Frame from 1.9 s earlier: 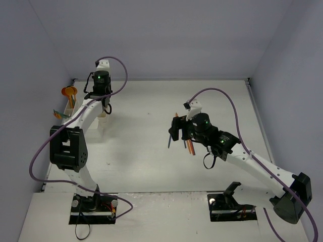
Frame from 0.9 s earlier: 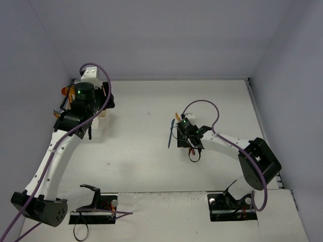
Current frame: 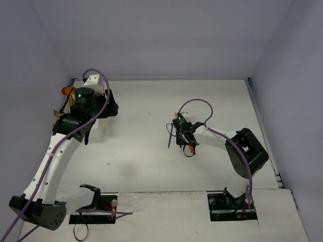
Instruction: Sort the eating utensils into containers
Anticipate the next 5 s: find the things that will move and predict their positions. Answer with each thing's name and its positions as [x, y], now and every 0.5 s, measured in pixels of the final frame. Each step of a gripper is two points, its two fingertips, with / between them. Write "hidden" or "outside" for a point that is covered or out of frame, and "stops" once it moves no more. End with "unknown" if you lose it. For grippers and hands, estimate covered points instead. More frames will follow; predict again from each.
dark blue chopstick: [179, 131] [164, 115] [156, 111] [157, 110] [148, 107] hidden hidden hidden hidden [101, 96] hidden
robot's left gripper: [105, 108]/[118, 107] [125, 110]/[140, 109] [144, 106]/[159, 105] [159, 106]/[161, 106] [150, 103]/[152, 103] [100, 84]/[102, 84] [101, 81]/[103, 81] [98, 83]/[100, 82] [94, 88]/[103, 87] [89, 89]/[102, 86] [96, 104]/[111, 101]
robot's right gripper: [179, 143]/[181, 143] [165, 128]/[167, 127] [160, 126]/[161, 126] [159, 126]/[160, 125] [155, 129]/[169, 122] [165, 126]/[180, 121] [168, 127]/[183, 122] [167, 129]/[183, 123] [170, 128]/[186, 124] [190, 133]/[202, 134] [193, 142]/[198, 142]

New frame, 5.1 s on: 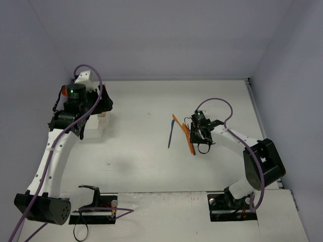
dark blue chopstick: [191, 139] [193, 139] [196, 138] [182, 120] [161, 111] [158, 112] [153, 109] [111, 93] hidden hidden [106, 97]
robot's left gripper: [97, 104]/[112, 102] [99, 106]/[114, 104] [100, 106]/[115, 104] [120, 104]/[135, 102] [147, 104]/[162, 104] [156, 101]/[161, 101] [157, 100]/[159, 100] [110, 84]/[112, 84] [101, 76]/[103, 76] [97, 80]/[104, 79] [85, 82]/[103, 79]
robot's right gripper: [193, 142]/[198, 142] [192, 143]/[196, 143] [196, 141]/[197, 141] [187, 127]/[189, 127] [162, 117]/[164, 117] [159, 118]/[160, 117] [154, 119]/[163, 115] [161, 123]/[175, 117] [169, 122]/[183, 117] [170, 124]/[185, 120] [174, 135]/[186, 134]

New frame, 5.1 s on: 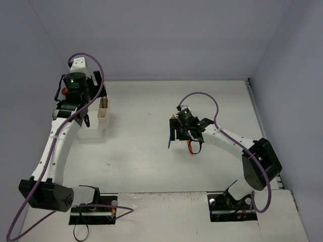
blue plastic knife: [171, 134] [171, 134] [166, 131] [145, 127] [137, 124] [136, 123] [132, 121] [116, 112] hidden hidden hidden
robot's left gripper: [83, 90]/[102, 86] [88, 110]/[107, 108] [97, 114]/[115, 112] [111, 111]/[127, 112] [122, 112]/[136, 112] [130, 111]/[135, 110] [130, 108]/[132, 107] [103, 94]/[105, 94] [97, 82]/[99, 82] [100, 91]/[104, 91] [89, 95]/[106, 94]
robot's right gripper: [171, 138]/[183, 137] [169, 141]/[177, 141] [167, 139]/[169, 139] [146, 133]/[148, 132] [142, 133]/[143, 132] [141, 133]/[142, 131] [137, 135]/[146, 127] [151, 129]/[165, 121] [166, 131]/[181, 123] [174, 131]/[191, 126] [179, 136]/[193, 133]

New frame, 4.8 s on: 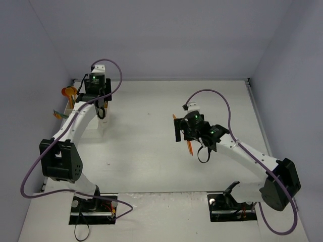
orange plastic knife: [182, 127] [182, 127] [182, 127] [180, 128] [167, 134] [145, 126] [135, 122] [133, 121] [131, 118] [112, 105] hidden
robot's left gripper: [94, 95]/[106, 94] [84, 93]/[102, 90] [90, 112]/[108, 108] [93, 115]/[110, 111] [96, 116]/[112, 112] [100, 118]/[116, 113] [111, 113]/[123, 108] [125, 111]/[132, 109] [130, 106]/[131, 106] [111, 94]/[113, 94] [101, 82]/[103, 82]
robot's right gripper: [176, 135]/[193, 131] [176, 133]/[186, 131] [177, 128]/[183, 125] [176, 126]/[182, 124] [165, 132]/[166, 131] [143, 129]/[144, 128] [132, 120]/[133, 119] [131, 118]/[132, 117] [129, 118]/[133, 116] [158, 120]/[166, 118] [170, 126]/[178, 123]

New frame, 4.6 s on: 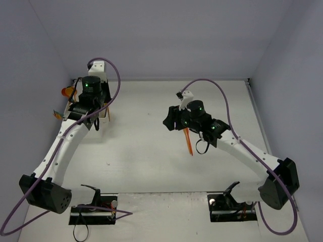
orange plastic knife: [188, 139] [188, 139] [188, 139] [188, 139] [188, 139] [188, 139] [175, 136] [159, 132] [149, 118] [145, 116] [133, 110]
robot's left gripper: [106, 90]/[108, 90] [102, 82]/[104, 83] [100, 90]/[105, 91] [94, 93]/[105, 92] [96, 105]/[107, 104] [99, 107]/[110, 106] [102, 108]/[112, 107] [115, 112]/[124, 110] [134, 110]/[142, 108] [148, 109]/[150, 109] [135, 101]/[137, 101]
robot's right gripper: [163, 122]/[171, 119] [171, 127]/[179, 124] [177, 130]/[186, 127] [181, 140]/[188, 139] [182, 144]/[188, 143] [183, 143]/[189, 142] [183, 143]/[185, 142] [161, 138]/[162, 138] [149, 124]/[151, 124] [149, 123]/[150, 123] [149, 123]/[159, 118]

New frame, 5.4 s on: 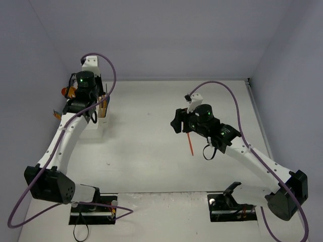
orange plastic knife: [100, 97] [104, 104] [104, 105] [104, 105] hidden hidden hidden hidden hidden [104, 105] hidden
red-orange plastic knife: [189, 140] [189, 140] [189, 140] [189, 140] [179, 140] [152, 136] [141, 122] [140, 119] [120, 105] hidden hidden
robot's left gripper: [97, 84]/[99, 84] [101, 90]/[103, 90] [91, 94]/[101, 94] [82, 102]/[100, 99] [94, 114]/[110, 111] [116, 117]/[131, 114] [132, 113]/[146, 109] [143, 110]/[145, 110] [123, 97]/[125, 97] [100, 80]/[102, 80] [97, 91]/[101, 91]
robot's right gripper: [171, 123]/[182, 120] [177, 127]/[187, 124] [182, 131]/[193, 128] [184, 144]/[193, 143] [181, 144]/[182, 143] [153, 141]/[154, 140] [143, 127]/[144, 127] [142, 128]/[145, 126] [154, 128]/[165, 122] [168, 128]/[180, 122] [170, 127]/[182, 122]

